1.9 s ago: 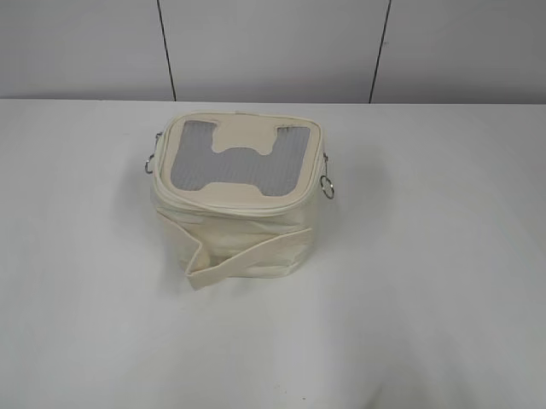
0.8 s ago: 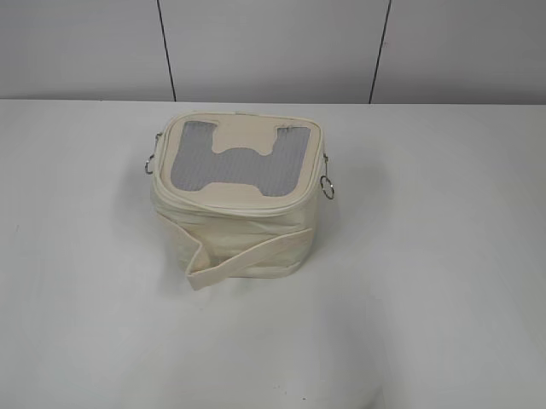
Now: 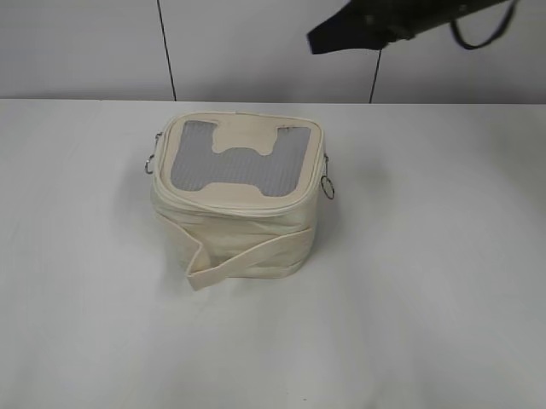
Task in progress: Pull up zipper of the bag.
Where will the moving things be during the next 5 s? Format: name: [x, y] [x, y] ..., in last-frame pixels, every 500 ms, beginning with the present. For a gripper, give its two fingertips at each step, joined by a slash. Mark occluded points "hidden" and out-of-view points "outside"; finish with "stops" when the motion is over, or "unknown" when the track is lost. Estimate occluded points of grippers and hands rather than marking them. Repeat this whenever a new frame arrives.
metal zipper pull with ring: [152, 157] [152, 156] [150, 151] [149, 146] [148, 146] [148, 146] [143, 147] [137, 149] [155, 208] [216, 230] [232, 236]
left gripper: outside outside outside [17, 138]/[20, 124] [126, 164]/[130, 155] [147, 169]/[151, 162] [138, 166]/[143, 159] [129, 162]/[134, 155] [147, 227]/[153, 218] [217, 256]/[223, 246] [178, 193]/[183, 182]
right gripper: [308, 36]/[313, 52] [188, 99]/[195, 110] [195, 111]/[203, 122] [203, 123]/[211, 133] [203, 124]/[212, 134] [203, 124]/[212, 134] [202, 124]/[210, 134] [200, 124]/[209, 135] [200, 124]/[209, 135] [203, 122]/[212, 133] [278, 75]/[284, 87]

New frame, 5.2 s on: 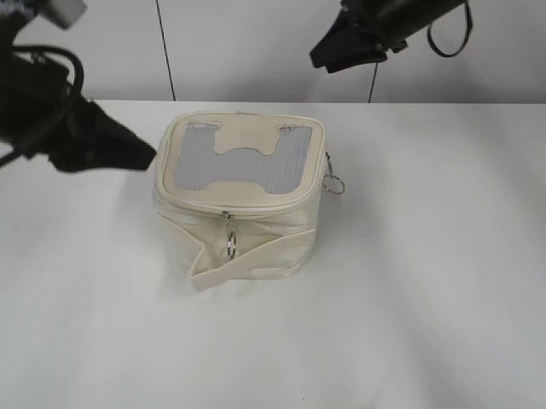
metal zipper pull with ring: [230, 238] [230, 235] [229, 236] [230, 234] [231, 233] [232, 232] [233, 231] [230, 229] [219, 228] stops
metal zipper pull with ring: [333, 177] [333, 177] [333, 177] [333, 177] [333, 181] [334, 192] [335, 202] [315, 216] [257, 235] [252, 234] [248, 234]
left gripper: [150, 164]/[155, 153] [255, 77]/[264, 66] [287, 127]/[295, 118] [283, 129]/[291, 121] [281, 130]/[289, 122] [281, 130]/[290, 122] [282, 129]/[291, 121] [286, 126]/[295, 117] [297, 119]/[305, 109] [216, 69]/[228, 52] [89, 50]/[104, 23]
right gripper: [311, 55]/[316, 66] [384, 106]/[384, 122] [373, 164]/[374, 180] [351, 186]/[354, 200] [337, 203]/[342, 216] [336, 211]/[341, 225] [334, 220]/[340, 234] [315, 240]/[322, 256] [264, 284]/[273, 301] [332, 282]/[343, 302] outside

